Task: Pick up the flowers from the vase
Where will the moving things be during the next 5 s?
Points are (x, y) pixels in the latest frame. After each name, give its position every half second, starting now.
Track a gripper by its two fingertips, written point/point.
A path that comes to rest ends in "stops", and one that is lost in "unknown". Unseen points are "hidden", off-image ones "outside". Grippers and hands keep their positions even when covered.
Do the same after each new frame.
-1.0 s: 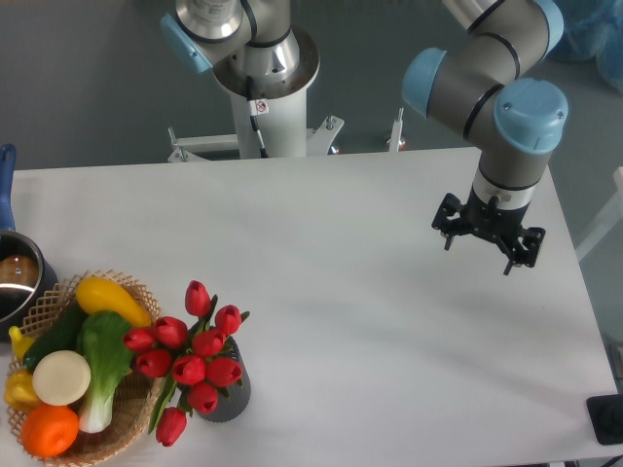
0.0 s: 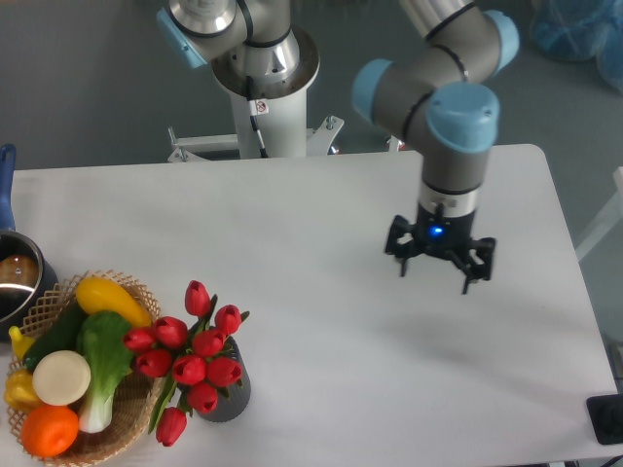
bouquet of red tulips: (191, 361) (191, 361) (191, 361) (191, 361) (192, 362) (194, 366) (196, 369) (201, 360) (209, 336) (223, 316) (245, 301)
gripper: (461, 290)/(404, 275) (393, 310)/(336, 285) (318, 327)/(266, 292) (275, 340)/(226, 295) (258, 360)/(212, 312) (235, 376)/(192, 325) (207, 355)/(207, 354) (212, 350)/(212, 350) (213, 322)/(213, 322) (232, 305)/(232, 305) (251, 293)/(251, 293)

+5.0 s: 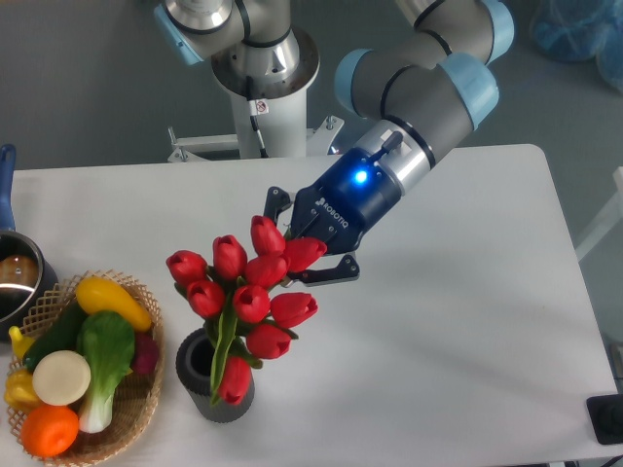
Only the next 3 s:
bouquet of red tulips: (245, 301) (244, 291) (246, 282) (324, 284) (402, 286) (468, 291) (488, 301)
gripper: (251, 293)/(251, 293) (249, 282)/(249, 282) (251, 275)/(251, 275) (293, 258)/(293, 258) (395, 267)/(395, 267) (468, 279)/(468, 279) (485, 279)/(485, 279)

